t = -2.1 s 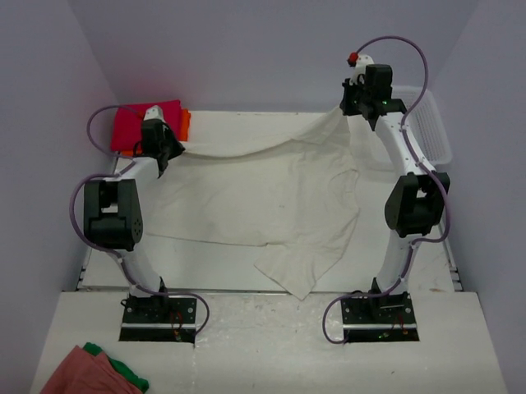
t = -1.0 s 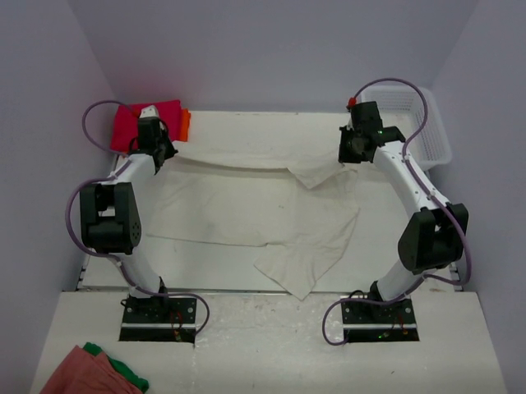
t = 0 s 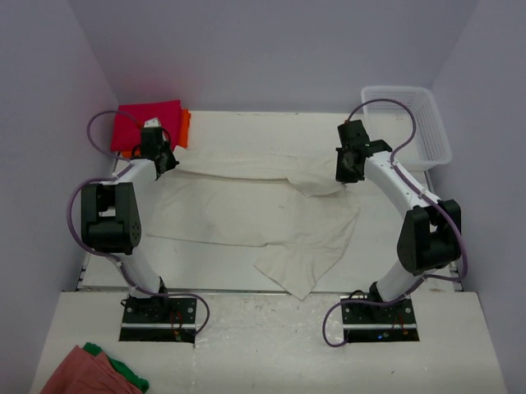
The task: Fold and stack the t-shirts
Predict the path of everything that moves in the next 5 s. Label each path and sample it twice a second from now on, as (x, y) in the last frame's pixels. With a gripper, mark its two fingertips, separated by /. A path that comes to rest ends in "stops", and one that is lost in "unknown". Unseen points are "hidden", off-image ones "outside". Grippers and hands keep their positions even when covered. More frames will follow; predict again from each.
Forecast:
robot's left gripper: (171, 163)/(171, 163) (172, 167)/(172, 167) (171, 177)/(171, 177) (166, 149)/(172, 146) (190, 166)/(193, 165) (195, 167)/(198, 166) (264, 169)/(268, 169) (297, 188)/(301, 189) (301, 193)/(305, 194) (303, 192)/(308, 194) (305, 191)/(309, 192)
robot's right gripper: (344, 181)/(344, 181) (341, 179)/(341, 179) (341, 182)/(341, 182) (341, 182)/(341, 182) (341, 183)/(341, 183) (332, 189)/(350, 190) (322, 184)/(339, 184) (325, 191)/(339, 192) (329, 190)/(344, 192) (333, 186)/(349, 188) (331, 186)/(346, 188)

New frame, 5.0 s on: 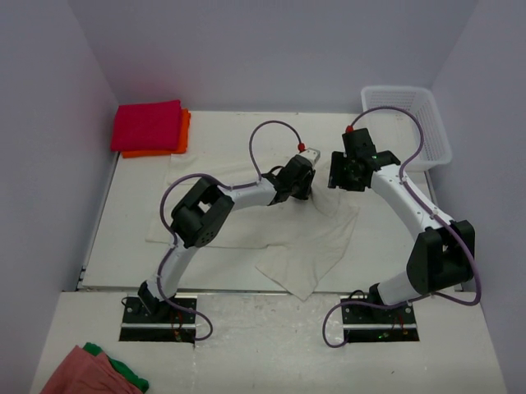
robot's left gripper: (305, 191)/(309, 192) (307, 190)/(307, 190) (303, 195)/(303, 195) (304, 195)/(304, 195) (294, 203)/(294, 203) (296, 199)/(300, 200) (295, 199)/(299, 200) (298, 199)/(298, 199) (292, 197)/(292, 197) (277, 196)/(296, 204) (267, 152)/(286, 156)
robot's right gripper: (331, 186)/(346, 188) (330, 188)/(345, 190) (330, 190)/(345, 192) (330, 193)/(345, 194) (329, 194)/(345, 195) (329, 194)/(345, 196) (329, 194)/(345, 196) (329, 195)/(345, 196) (329, 195)/(345, 196) (329, 197)/(344, 199) (330, 204)/(339, 206)

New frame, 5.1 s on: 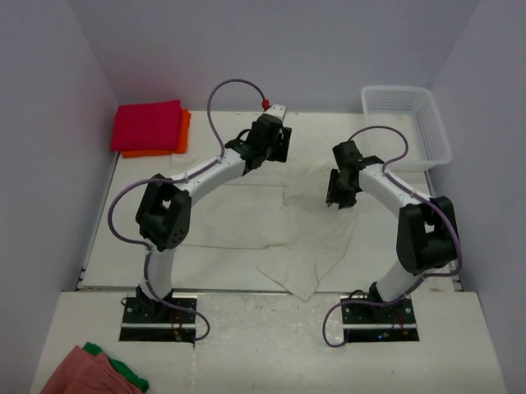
robot's left gripper: (266, 149)/(285, 153) (273, 164)/(289, 168) (268, 159)/(283, 163) (263, 162)/(278, 164) (258, 162)/(272, 164) (258, 162)/(273, 164) (259, 162)/(274, 164) (259, 162)/(274, 164) (259, 162)/(274, 164) (259, 162)/(274, 164) (254, 164)/(270, 167)
robot's right gripper: (330, 205)/(338, 207) (324, 213)/(334, 217) (324, 212)/(333, 217) (328, 217)/(337, 222) (328, 214)/(334, 217) (328, 214)/(334, 217) (330, 216)/(332, 217) (334, 217)/(334, 217) (339, 218)/(339, 218) (342, 220)/(343, 221) (341, 189)/(359, 195)

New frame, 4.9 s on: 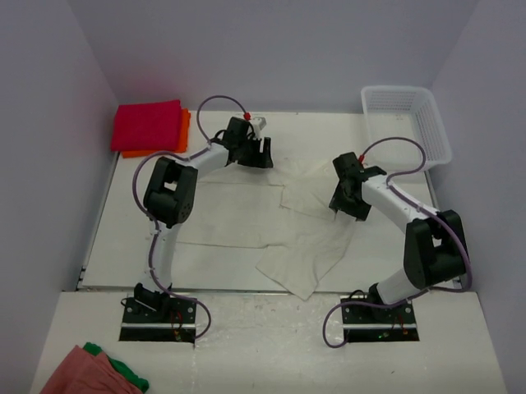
robot's left gripper: (257, 164)/(272, 166) (241, 151)/(260, 153) (212, 156)/(216, 156) (193, 167)/(193, 167) (184, 168)/(184, 168) (179, 162)/(179, 162) (176, 157)/(180, 156) (173, 132)/(189, 126) (184, 154)/(200, 150) (186, 158)/(202, 154) (186, 161)/(202, 157)
robot's right gripper: (339, 211)/(357, 218) (335, 163)/(354, 168) (332, 162)/(332, 162) (315, 168)/(315, 168) (312, 176)/(312, 176) (310, 179)/(310, 179) (300, 194)/(311, 194) (302, 275)/(310, 273) (297, 300)/(306, 297) stops

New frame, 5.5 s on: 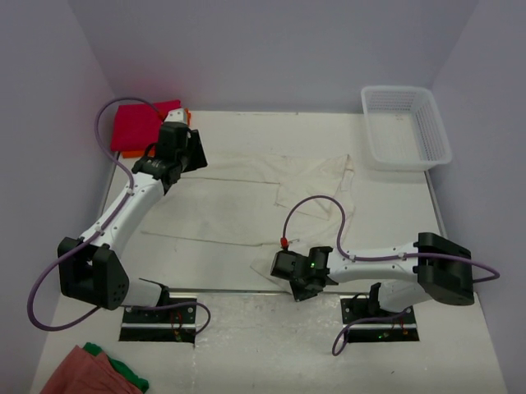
robot's left gripper: (187, 161)/(204, 158) (189, 185)/(204, 181) (174, 204)/(196, 193) (156, 230)/(169, 219) (142, 240)/(152, 228) (143, 246)/(151, 237) (139, 238)/(146, 230) (138, 234)/(143, 227) (142, 228)/(142, 228) (139, 225)/(139, 225) (138, 222)/(138, 222)
robot's right gripper: (300, 297)/(300, 297) (294, 281)/(294, 281) (300, 281)/(300, 281) (304, 282)/(304, 282) (297, 278)/(297, 278) (297, 279)/(297, 279) (298, 280)/(298, 280) (298, 281)/(298, 281) (299, 281)/(299, 281) (307, 267)/(307, 267) (331, 251)/(331, 251)

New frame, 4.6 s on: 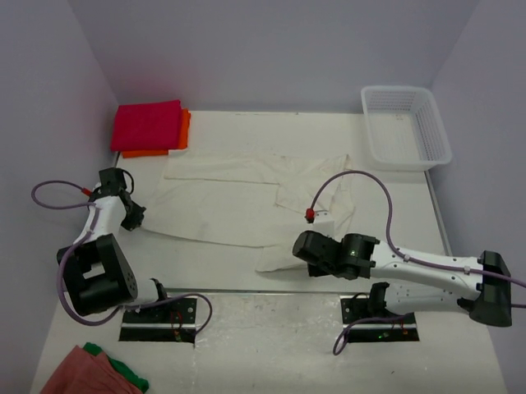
white t-shirt: (254, 209) (252, 205) (251, 199) (253, 194) (255, 192) (257, 191) (257, 190) (257, 190) (257, 188) (257, 183) (257, 182)
robot's left gripper: (138, 225)/(138, 225) (138, 221)/(138, 221) (135, 202)/(135, 202) (150, 177)/(150, 177) (153, 169)/(153, 169) (159, 165)/(159, 165) (156, 168)/(162, 162) (168, 153)/(181, 144) (175, 157)/(187, 149) (177, 157)/(189, 150) (185, 173)/(193, 168)
robot's right gripper: (311, 265)/(311, 265) (331, 247)/(331, 247) (336, 228)/(336, 228) (335, 204)/(335, 204) (340, 191)/(340, 191) (339, 185)/(339, 185) (337, 179)/(337, 179) (336, 178)/(336, 178) (334, 172)/(334, 172) (332, 159)/(332, 159) (333, 162)/(333, 162)

